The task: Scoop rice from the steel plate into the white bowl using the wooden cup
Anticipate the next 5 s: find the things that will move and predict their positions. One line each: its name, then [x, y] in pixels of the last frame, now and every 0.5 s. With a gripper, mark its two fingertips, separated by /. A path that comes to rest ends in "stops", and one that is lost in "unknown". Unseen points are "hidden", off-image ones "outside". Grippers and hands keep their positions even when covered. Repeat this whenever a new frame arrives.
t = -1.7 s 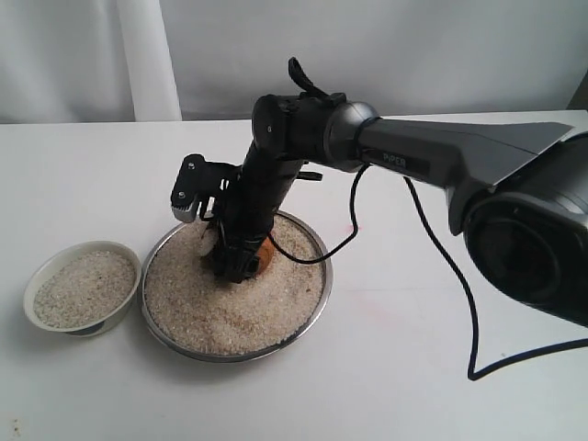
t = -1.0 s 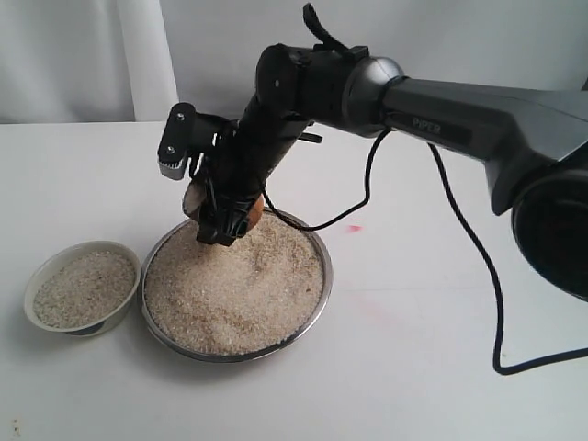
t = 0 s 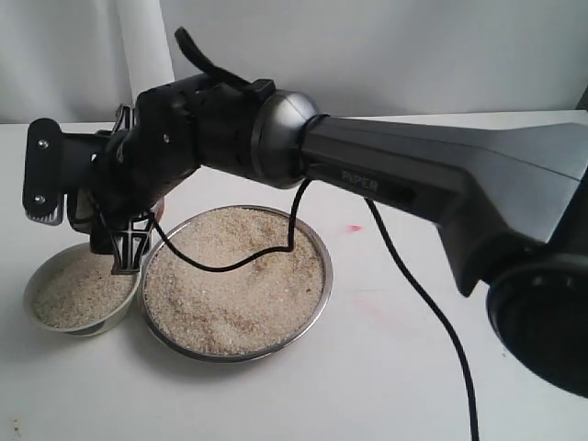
wooden cup: [124, 206] [115, 224] [110, 234] hidden [104, 214] [108, 197] [104, 206] [101, 199] [96, 206] [103, 211] [105, 193]
robot's right gripper: [104, 238]/[106, 173] [110, 239]/[102, 177] [93, 241]/[75, 178] [99, 228]/[75, 167] [108, 226]/[68, 176] [110, 214]/[61, 169] [115, 222]/[62, 183] [115, 222]/[58, 184] [112, 230]/[53, 192] [111, 218]/[48, 183] [107, 222]/[58, 168]

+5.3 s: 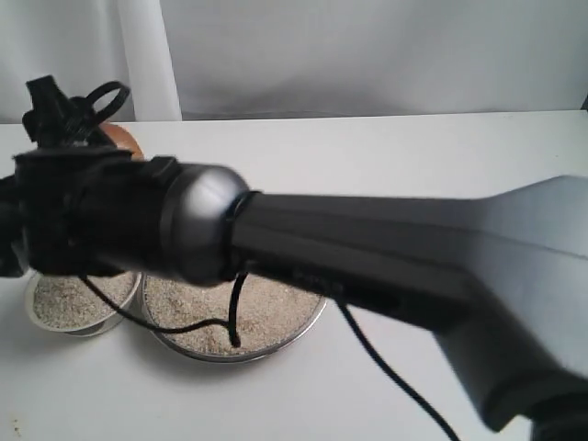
wooden cup: [107, 159] [257, 130] [292, 183] [298, 256] [296, 267] [290, 269] [274, 271] [257, 270] [243, 270] [232, 271] [229, 262]
robot's right gripper: [107, 185]/[75, 114] [252, 169]/[239, 100] [330, 260]/[308, 203] [315, 298]/[289, 246] [309, 305]/[282, 253] [299, 309]/[275, 256] [278, 312]/[259, 257] [254, 309]/[240, 252] [236, 308]/[226, 250] [223, 313]/[216, 255] [218, 304]/[223, 247]

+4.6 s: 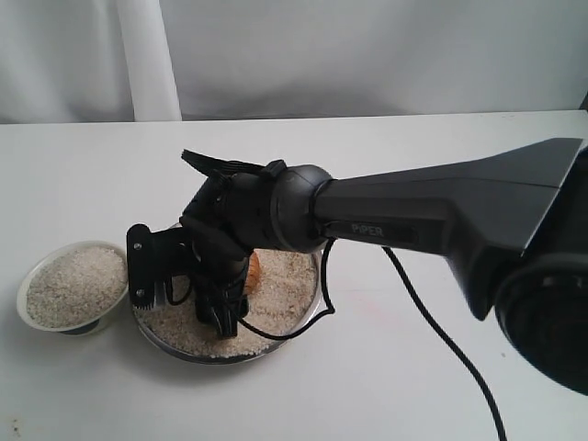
wooden cup: [230, 271] [229, 260] [229, 248] [199, 205] [169, 177] [138, 213] [115, 240] [118, 231] [119, 223] [114, 219] [109, 213]
robot's right gripper: [220, 311]/[213, 253] [218, 302]/[225, 246] [212, 275]/[229, 219] [193, 217]/[216, 158] [118, 213]/[130, 148] [112, 252]/[108, 189] [116, 249]/[97, 187] [117, 260]/[84, 205] [126, 244]/[84, 194] [116, 242]/[68, 194] [113, 236]/[63, 190]

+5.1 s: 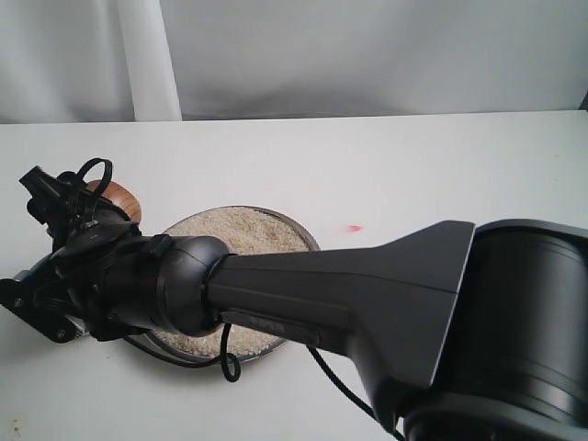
wooden cup: [107, 212] [96, 201] [87, 198] [77, 208] [63, 210] [63, 209] [77, 205] hidden hidden [351, 4] [433, 63]
robot's right gripper: [110, 236]/[58, 191] [80, 208]/[26, 159] [94, 230]/[36, 190] [95, 214]/[28, 184] [74, 226]/[3, 199] [79, 218]/[8, 192] [86, 226]/[27, 183] [69, 167]/[62, 89] [123, 8]/outside outside [386, 114]/[450, 69]

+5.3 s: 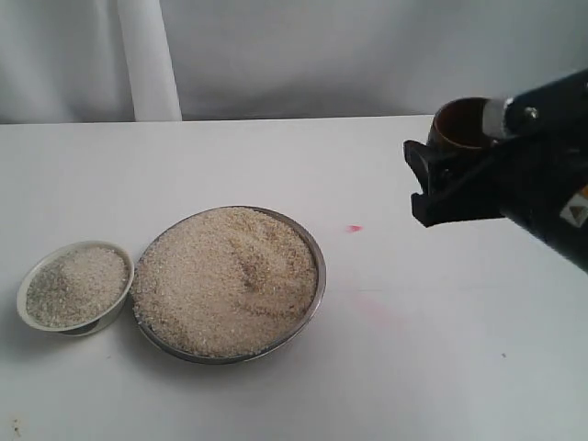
wooden cup: [466, 141] [422, 243] [383, 239] [388, 251] [392, 264] [395, 272] stops
robot's right gripper: [412, 155]/[481, 128] [371, 249]/[425, 222] [344, 256]/[387, 222] [357, 293]/[386, 251] [355, 290]/[385, 250] [356, 285]/[388, 250] [351, 297]/[394, 250] [354, 247]/[401, 190] [421, 120]/[445, 100] outside outside

